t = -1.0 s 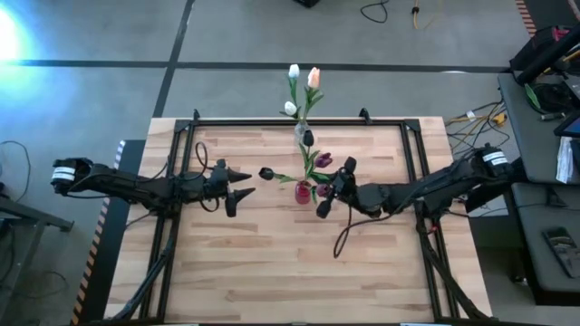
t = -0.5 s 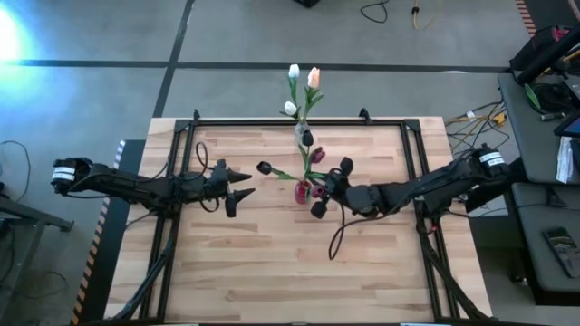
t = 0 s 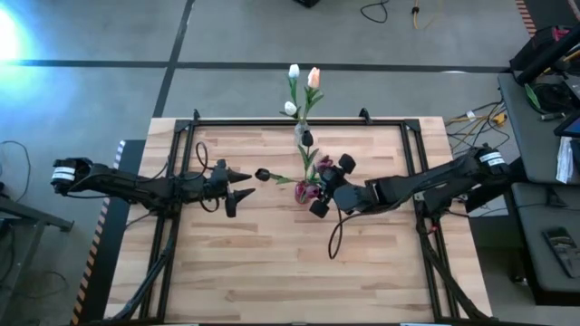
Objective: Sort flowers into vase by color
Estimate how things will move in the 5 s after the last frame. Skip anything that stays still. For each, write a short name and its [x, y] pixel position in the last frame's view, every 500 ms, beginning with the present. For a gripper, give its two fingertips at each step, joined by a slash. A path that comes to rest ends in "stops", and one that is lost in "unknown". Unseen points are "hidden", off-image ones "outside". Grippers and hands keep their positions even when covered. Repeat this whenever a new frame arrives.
robot's left gripper: [252, 177]/[255, 189] [252, 177]/[255, 189] [252, 177]/[255, 189] [253, 177]/[255, 186] [252, 186]/[252, 187] [247, 184]/[247, 184] [241, 178]/[241, 178] [235, 182]/[235, 182] [230, 189]/[230, 189] [231, 183]/[231, 183] [232, 184]/[232, 184]
robot's right gripper: [308, 179]/[313, 170] [317, 180]/[322, 169] [333, 181]/[339, 171] [352, 179]/[355, 174] [350, 187]/[350, 187] [356, 187]/[356, 187] [361, 189]/[361, 189] [365, 187]/[365, 187] [367, 184]/[367, 184] [369, 173]/[369, 173] [368, 172]/[368, 172]

